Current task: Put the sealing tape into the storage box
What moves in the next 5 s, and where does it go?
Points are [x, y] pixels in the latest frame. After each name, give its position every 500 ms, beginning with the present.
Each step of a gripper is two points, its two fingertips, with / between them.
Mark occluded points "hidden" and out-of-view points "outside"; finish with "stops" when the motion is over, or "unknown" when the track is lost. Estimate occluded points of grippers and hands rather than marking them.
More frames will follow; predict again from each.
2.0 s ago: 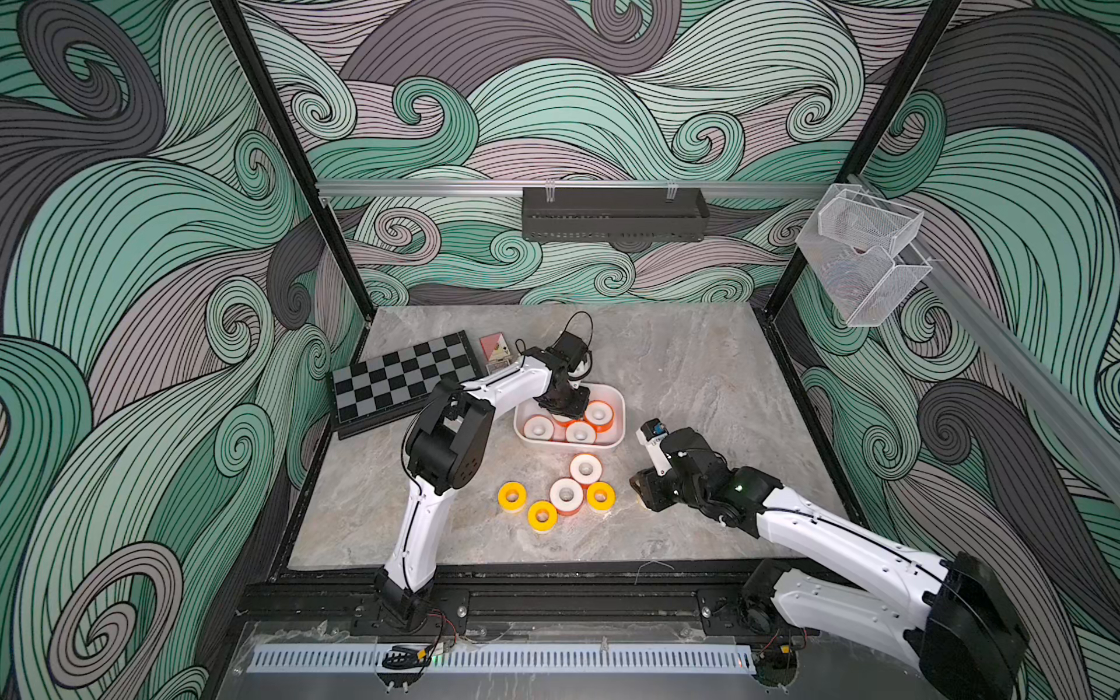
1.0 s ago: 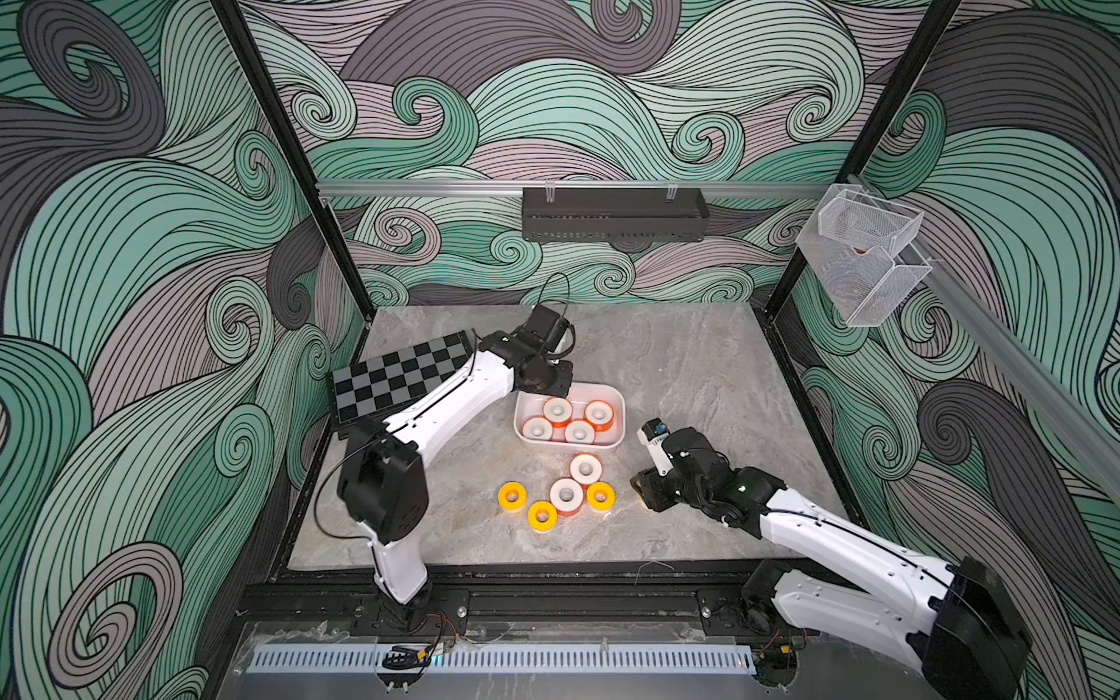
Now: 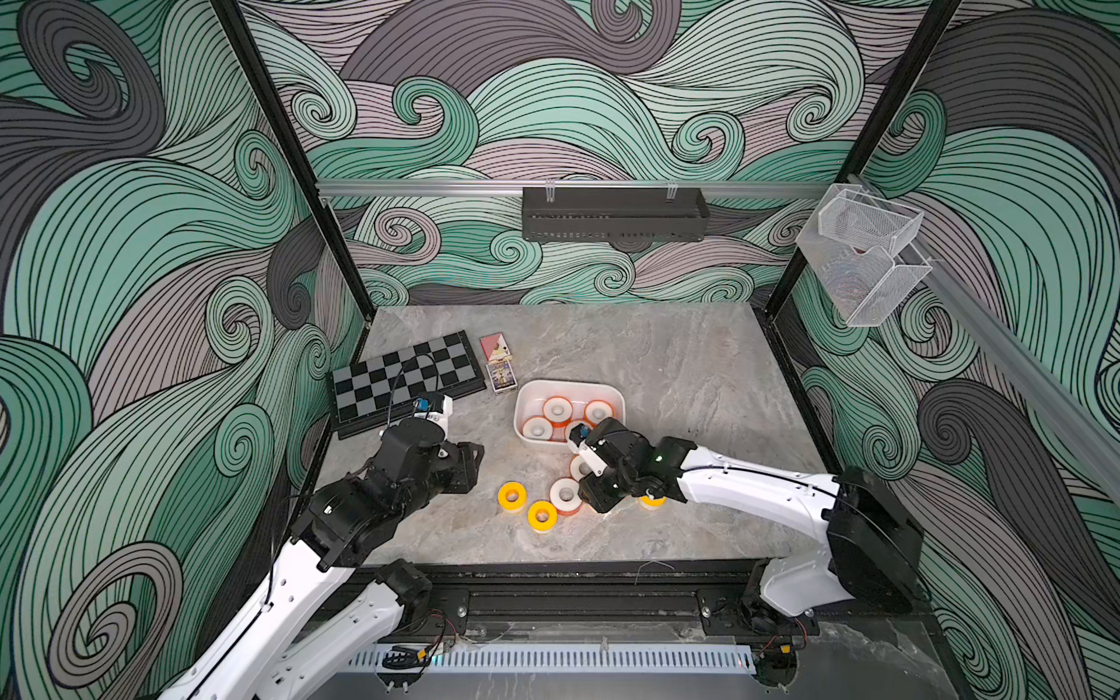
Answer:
white and orange tape roll: [565, 497] [565, 497] hidden hidden hidden hidden hidden [597, 413] stops
robot's right gripper: [581, 496]/[595, 485] [569, 509]/[581, 496] [563, 517]/[571, 497] [564, 519]/[569, 498] [566, 518]/[568, 505] [568, 509]/[571, 497] [568, 421]/[575, 412] [587, 415]/[595, 409] stops

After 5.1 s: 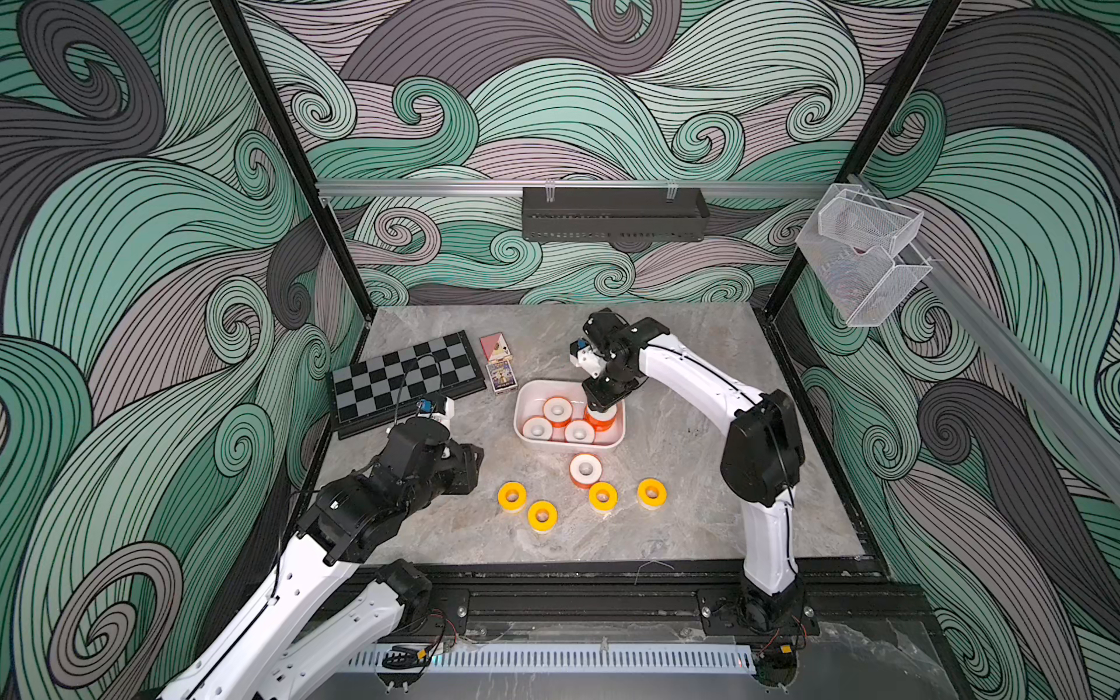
white and orange tape roll: [586, 469] [586, 469] [586, 469] [586, 469] [585, 473] [581, 465] [577, 436] [578, 412] [578, 419] [579, 426] [580, 429]
robot's left gripper: [459, 454]/[483, 453] [514, 469]/[535, 471] [552, 465]/[573, 467] [560, 462]/[581, 464] [566, 468]/[583, 470] [563, 464]/[574, 466] [563, 417]/[575, 419] [566, 417]/[577, 420] [568, 422]/[578, 424] [564, 426]/[574, 428] [565, 431]/[576, 433]
robot's right gripper: [592, 408]/[604, 401] [642, 458]/[657, 452] [655, 472]/[671, 467] stops

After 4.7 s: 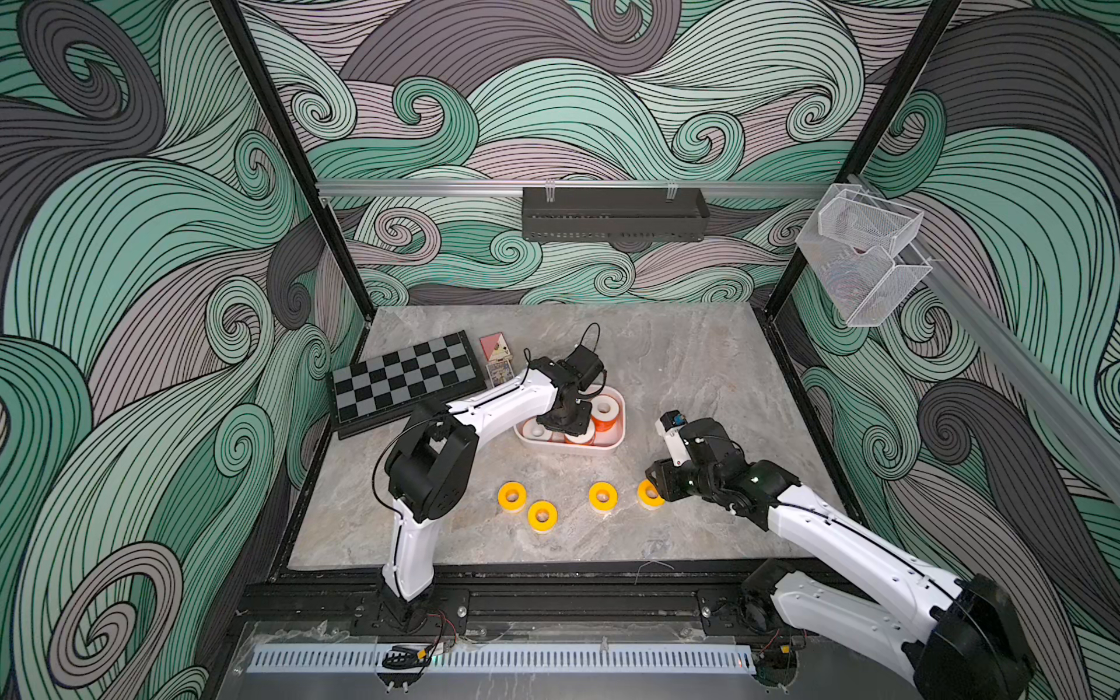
yellow tape roll: [604, 497] [604, 497] [604, 497] [604, 497] [604, 497] [604, 497] [604, 497] [601, 491] [586, 461] [572, 430] [558, 406]
robot's left gripper: [564, 426]/[575, 429] [566, 430]/[577, 433] [566, 429]/[577, 432] [561, 429]/[578, 433] [549, 416]/[568, 419] [487, 463]/[510, 464] [476, 470]/[499, 468] [476, 469]/[499, 467] [475, 468]/[498, 466] [470, 473]/[493, 471] [467, 472]/[490, 470]
robot's right gripper: [647, 474]/[664, 469] [647, 474]/[664, 469] [647, 474]/[664, 469] [646, 475]/[664, 470] [646, 475]/[663, 470] [637, 485]/[653, 479] [607, 494]/[623, 485] [605, 498]/[617, 491] [606, 493]/[613, 489] [591, 441]/[597, 437] [561, 401]/[567, 398]

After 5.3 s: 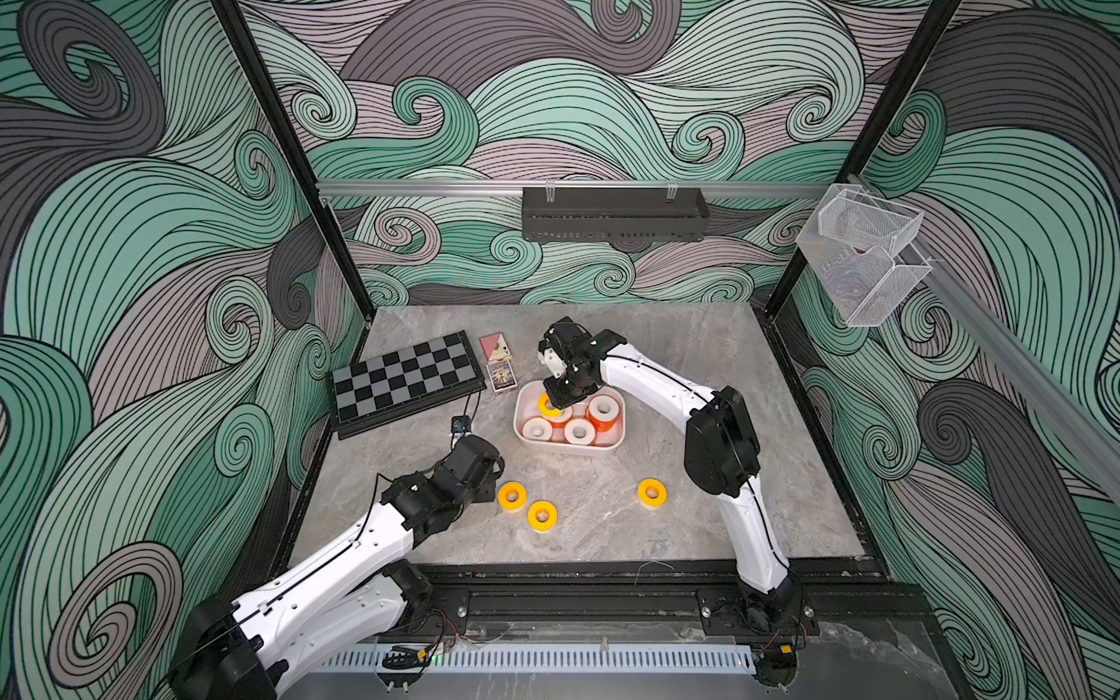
yellow tape roll: [513, 497] [513, 497] [513, 497] [513, 497] [513, 497] [513, 497] [513, 497] [514, 499] [514, 500] [513, 501] [522, 476]
robot's left gripper: [466, 472]/[489, 470] [466, 472]/[489, 470] [466, 473]/[489, 471] [466, 473]/[489, 471] [483, 474]/[506, 473] [488, 483]/[509, 481] [492, 487]/[511, 484] [489, 494]/[508, 492] [491, 504]/[510, 502] [501, 501]/[511, 500] [521, 442]/[530, 442]
robot's right gripper: [555, 402]/[561, 400] [563, 409]/[570, 406] [561, 408]/[570, 405] [563, 406]/[574, 401] [592, 418]/[606, 412] [629, 475]/[642, 469] stops

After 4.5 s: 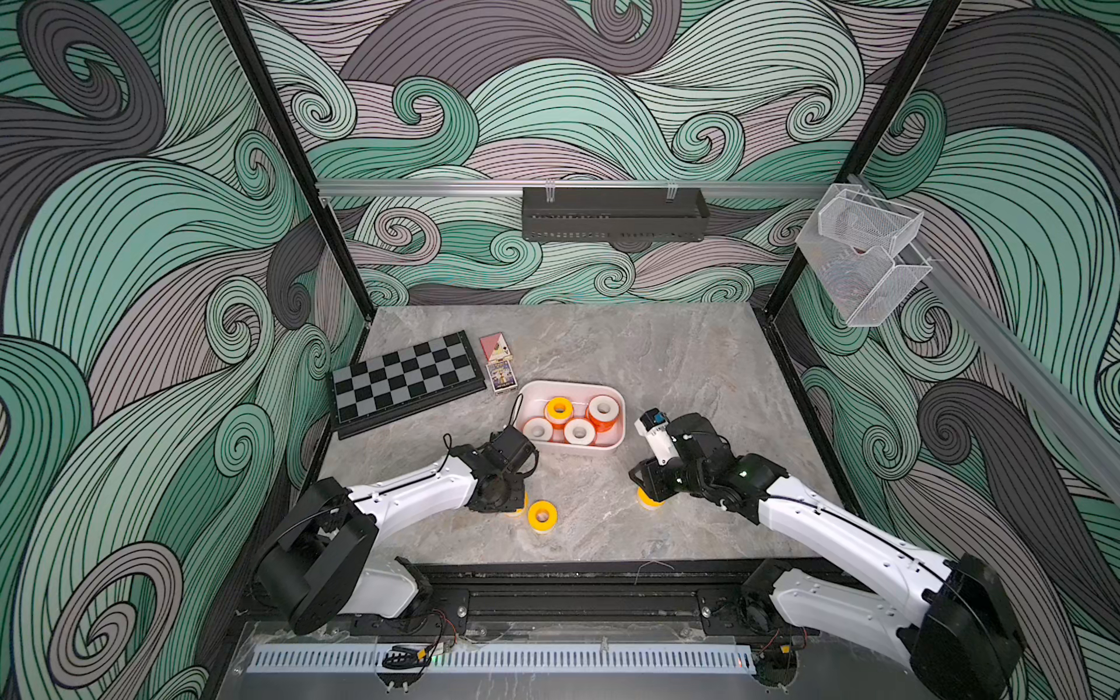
yellow tape roll: [513, 501] [522, 476] [531, 452] [541, 427] stops
yellow tape roll: [543, 516] [543, 516] [543, 516] [543, 516] [543, 516] [543, 516] [543, 516] [543, 516] [545, 516] [547, 500] [551, 461]
robot's left gripper: [501, 501]/[511, 500] [521, 442]/[530, 442] [531, 420]/[539, 420] [528, 430]/[540, 432] [527, 427]/[543, 428] [493, 428]/[514, 428] [466, 453]/[489, 452] stops
robot's right gripper: [630, 475]/[643, 469] [631, 476]/[644, 470] [631, 476]/[645, 469] [631, 476]/[645, 469] [631, 476]/[645, 469] [614, 489]/[627, 481] [564, 528]/[577, 511] [550, 522]/[564, 505] [544, 515]/[555, 501] [546, 513]/[554, 503] [556, 477]/[563, 472]

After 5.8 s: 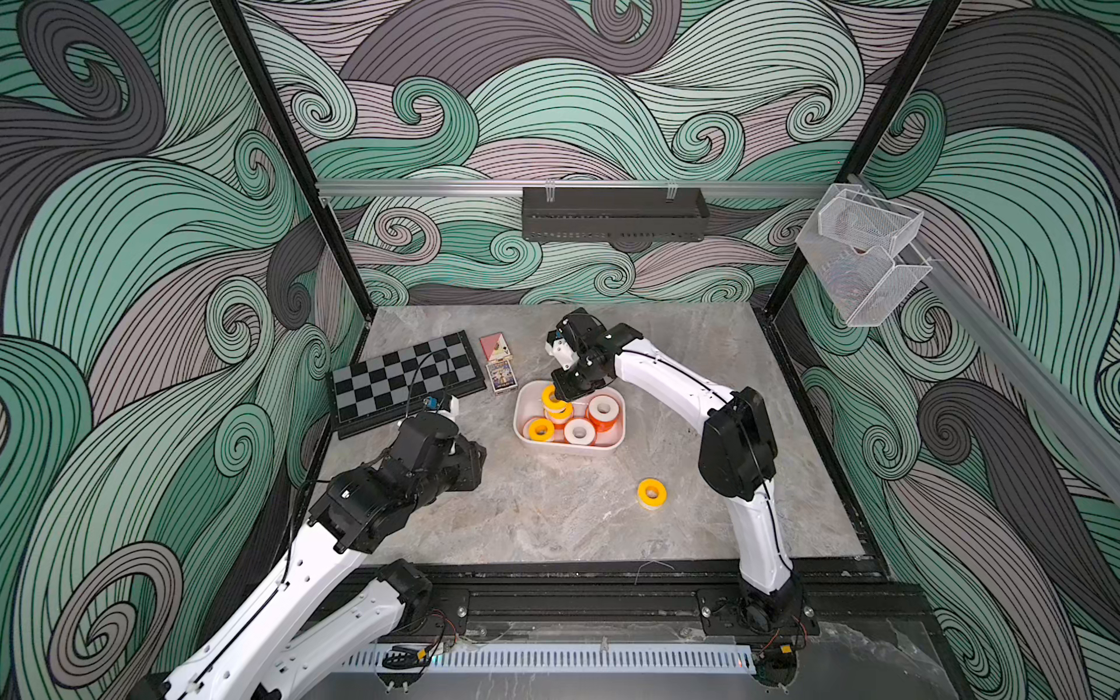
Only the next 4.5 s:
robot's left gripper: [461, 454]/[484, 452] [461, 454]/[484, 453] [461, 454]/[485, 453] [461, 454]/[485, 453] [461, 454]/[485, 453] [461, 454]/[485, 453] [461, 454]/[485, 453] [461, 454]/[485, 453] [461, 454]/[485, 453] [517, 472]/[539, 475]
robot's right gripper: [558, 395]/[566, 393] [563, 405]/[570, 402] [565, 401]/[574, 398] [562, 401]/[574, 398] [563, 403]/[576, 399] [561, 399]/[576, 394] [562, 397]/[576, 393] [565, 395]/[576, 391] [566, 397]/[577, 393] [632, 414]/[648, 412]

